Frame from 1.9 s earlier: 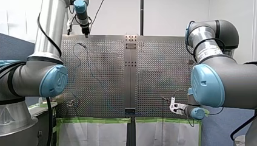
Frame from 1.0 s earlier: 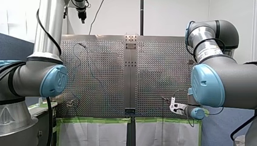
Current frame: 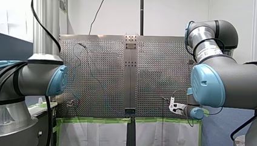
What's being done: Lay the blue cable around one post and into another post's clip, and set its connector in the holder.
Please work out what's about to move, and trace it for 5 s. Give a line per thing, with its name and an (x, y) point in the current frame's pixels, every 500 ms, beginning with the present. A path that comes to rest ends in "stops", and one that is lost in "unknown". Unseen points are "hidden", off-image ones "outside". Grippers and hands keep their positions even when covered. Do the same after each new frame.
robot's left gripper: outside (69, 9) (74, 11) (81, 8) (83, 18) (84, 27) (84, 33) (82, 39) (80, 34) (79, 32) (80, 32)

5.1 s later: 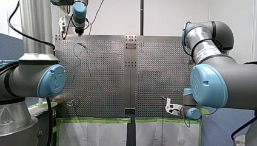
robot's left gripper: (80, 32) (82, 31) (95, 40) (104, 55) (113, 72) (118, 92) (122, 105) (132, 106) (128, 111) (126, 110) (129, 111)

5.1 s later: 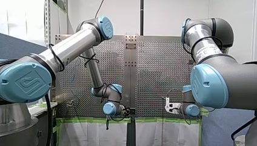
robot's left gripper: (129, 111) (127, 116) (128, 118) (128, 116) (128, 116) (128, 116) (128, 116) (131, 115) (140, 110) (146, 113) (148, 109)
robot's right gripper: (171, 107) (171, 107) (171, 107) (171, 107) (171, 107) (171, 107) (171, 107) (173, 107) (179, 107) (185, 105) (187, 102)

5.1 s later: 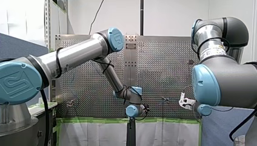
robot's left gripper: (148, 108) (147, 108) (148, 108) (148, 107) (147, 105) (147, 104) (147, 102) (147, 102) (149, 105) (152, 107) (153, 99)

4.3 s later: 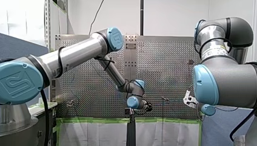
robot's left gripper: (151, 108) (153, 101) (155, 101) (152, 100) (149, 100) (149, 100) (149, 100) (148, 101) (151, 98) (145, 89) (135, 82)

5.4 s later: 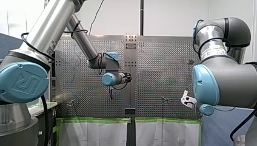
blue cable with connector: (109, 86) (109, 86) (109, 86) (109, 86) (109, 86) (109, 86) (111, 85) (115, 82) (119, 80) (124, 78) (126, 77)
robot's left gripper: (130, 77) (127, 74) (122, 72) (117, 76) (111, 84) (116, 75) (111, 81) (109, 82) stops
robot's right gripper: (188, 100) (187, 100) (187, 100) (186, 100) (186, 100) (186, 100) (189, 96) (188, 88) (185, 76) (183, 64) (185, 61)

